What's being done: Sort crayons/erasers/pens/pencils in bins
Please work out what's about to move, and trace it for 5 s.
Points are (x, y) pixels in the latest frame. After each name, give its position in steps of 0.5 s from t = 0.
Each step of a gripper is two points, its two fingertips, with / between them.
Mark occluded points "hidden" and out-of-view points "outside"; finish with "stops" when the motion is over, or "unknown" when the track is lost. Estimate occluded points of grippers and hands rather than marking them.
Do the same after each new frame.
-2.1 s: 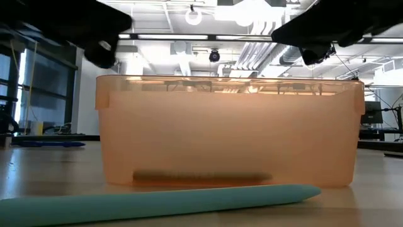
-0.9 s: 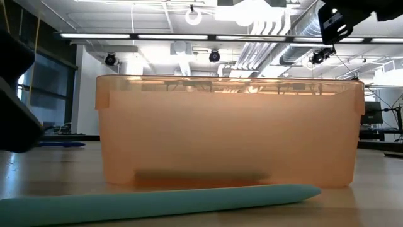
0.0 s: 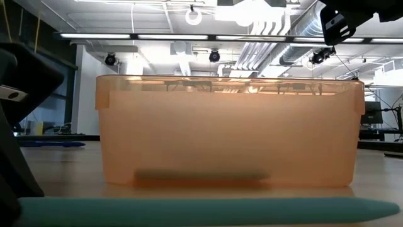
teal crayon: (200, 212) (202, 210) (203, 208) (205, 206) (205, 204) (205, 194) (205, 202) (205, 200) hidden hidden hidden
translucent orange bin: (229, 131) (229, 131) (229, 131) (229, 131) (225, 131) (214, 131) stops
robot's left gripper: (83, 221)/(81, 222) (69, 217)/(69, 217) (74, 200)/(74, 200) (71, 195)/(71, 195) (74, 185)/(74, 185) (82, 178)/(81, 178) (74, 183)/(74, 183) (70, 179)/(70, 179) outside outside outside
robot's right gripper: outside outside outside outside outside outside outside outside outside outside (302, 54)/(302, 54)

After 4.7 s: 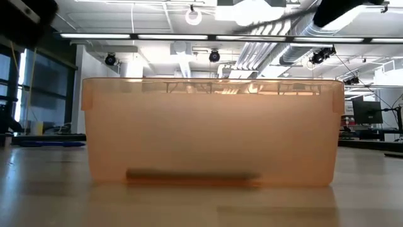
robot's left gripper: outside (131, 14)/(131, 14) (151, 48)/(151, 48) (165, 76)/(165, 76) (163, 86)/(163, 86) (162, 86)/(162, 86) (162, 86)/(162, 86) (162, 91)/(162, 91) (162, 92)/(162, 92) (160, 101)/(160, 101) (159, 104)/(159, 104)
robot's right gripper: (320, 25)/(320, 25) (290, 71)/(291, 71) (278, 106)/(279, 106) (259, 103)/(259, 103) (246, 94)/(246, 94) (229, 105)/(230, 105) (230, 118)/(233, 119) (224, 96)/(230, 100) (246, 63)/(246, 63) (269, 81)/(269, 81) (363, 115)/(363, 115)

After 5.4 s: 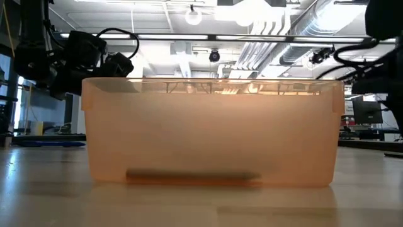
black pen: (395, 155) (394, 156) (378, 146) (362, 136) (290, 81) (237, 41) (231, 38) (227, 41) (215, 45) (179, 77) hidden
robot's left gripper: (159, 104)/(159, 104) (159, 103)/(159, 103) (159, 103)/(159, 103) (163, 85)/(163, 85) (179, 53)/(179, 52) (206, 17)/(204, 6) (228, 13)/outside (231, 7)/(231, 6) (220, 20)/(220, 20) (188, 70)/(188, 70) (187, 106)/(187, 106)
robot's right gripper: outside outside outside (343, 130)/(344, 130) (252, 67)/(252, 68) (231, 18)/(231, 19) (226, 21)/(225, 21) (226, 22)/(225, 24) (226, 46)/(229, 53) (230, 62)/(231, 64) (231, 62)/(231, 63)

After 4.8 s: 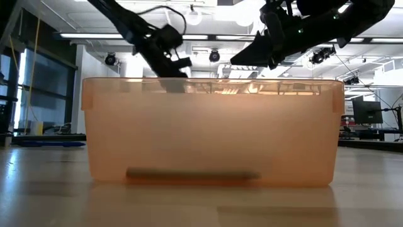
pink eraser: hidden hidden hidden hidden hidden hidden hidden hidden (6, 170) (8, 163) (39, 128)
robot's left gripper: (185, 98)/(185, 98) (186, 115)/(186, 115) (185, 114)/(186, 115) (173, 94)/(173, 94) (97, 72)/(97, 72) outside outside outside outside (30, 145)/(9, 149) (20, 169)/(6, 174)
robot's right gripper: (231, 62)/(231, 63) (231, 63)/(231, 63) (233, 70)/(233, 70) (255, 78)/(255, 78) (258, 68)/(258, 68) (260, 64)/(260, 64) (260, 61)/(260, 61) (260, 59)/(260, 59) (246, 74)/(246, 74) (247, 62)/(247, 62) (250, 60)/(250, 60)

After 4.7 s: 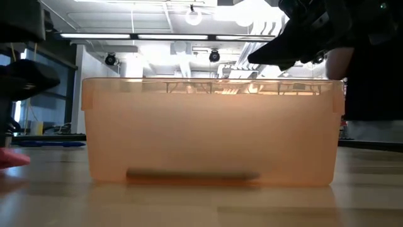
pink eraser: (10, 158) (58, 108) (107, 57) (181, 30) (213, 31) (222, 28) hidden hidden hidden hidden hidden
robot's left gripper: (17, 163)/outside (16, 170)/(10, 172) (91, 86)/(90, 86) (182, 46)/(182, 46) (207, 43)/(207, 43) (199, 38)/(198, 32) (179, 52)/(177, 48) (170, 62)/(170, 62) (117, 99)/(117, 99) (105, 117)/(105, 117) (90, 132)/(87, 131)
robot's right gripper: (249, 60)/(249, 60) (250, 60)/(250, 60) (242, 32)/(242, 32) (228, 0)/(220, 19) (211, 25)/(208, 36) (221, 27)/(221, 28) (260, 85)/(260, 85) (269, 123)/(269, 123) (264, 128)/(267, 129) (262, 113)/(266, 114) (256, 92)/(256, 92)

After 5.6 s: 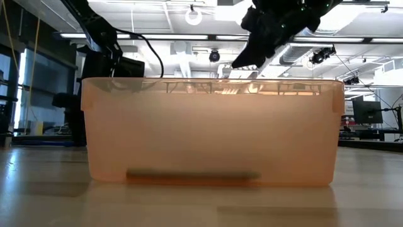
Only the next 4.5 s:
blue pen: (50, 144) (59, 140) (89, 127) hidden hidden hidden hidden hidden hidden hidden
robot's left gripper: (82, 146)/(78, 147) (86, 142)/(86, 142) (142, 105)/(142, 105) (197, 72)/(197, 72) (210, 92)/(210, 92) (209, 65)/(209, 65) (179, 52)/(179, 52) (142, 46)/(142, 46) (122, 40)/(122, 40) (109, 47)/(109, 47)
robot's right gripper: (232, 67)/(232, 67) (241, 76)/(241, 76) (254, 61)/(254, 61) (259, 64)/(259, 64) (260, 66)/(260, 66) (257, 63)/(257, 63) (281, 65)/(281, 65) (304, 49)/(304, 49) (309, 62)/(309, 62) (306, 66)/(306, 66)

